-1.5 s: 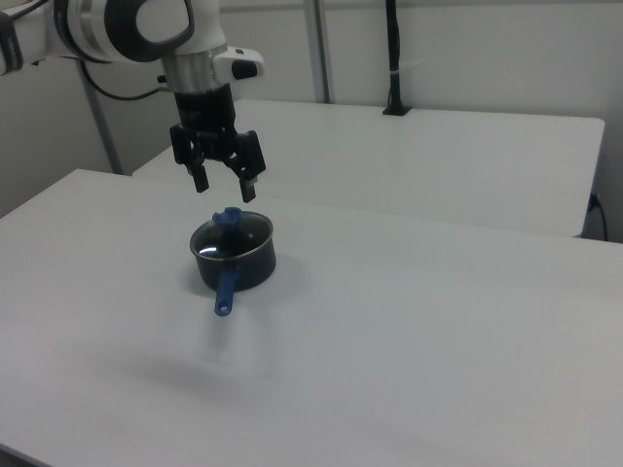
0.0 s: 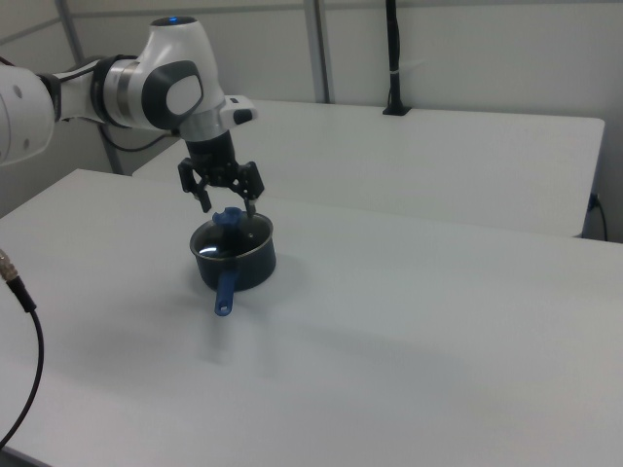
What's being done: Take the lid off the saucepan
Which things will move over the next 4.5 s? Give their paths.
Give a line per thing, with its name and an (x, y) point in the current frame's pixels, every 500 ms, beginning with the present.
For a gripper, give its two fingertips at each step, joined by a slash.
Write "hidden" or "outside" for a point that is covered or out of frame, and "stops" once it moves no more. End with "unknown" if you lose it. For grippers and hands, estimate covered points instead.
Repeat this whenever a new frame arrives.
glass lid with blue knob: (231, 233) (231, 233) (231, 233) (231, 233) (233, 226) (242, 206) (297, 250) (361, 306) (376, 322) (378, 327)
gripper: (251, 214)/(211, 211) (239, 215)/(204, 204) (240, 227)/(211, 214) (239, 222)/(218, 213) (239, 221)/(219, 212) (243, 190)/(221, 181) (331, 247)/(307, 237) (382, 305)/(358, 293) (390, 310)/(366, 298) (391, 320)/(356, 301)

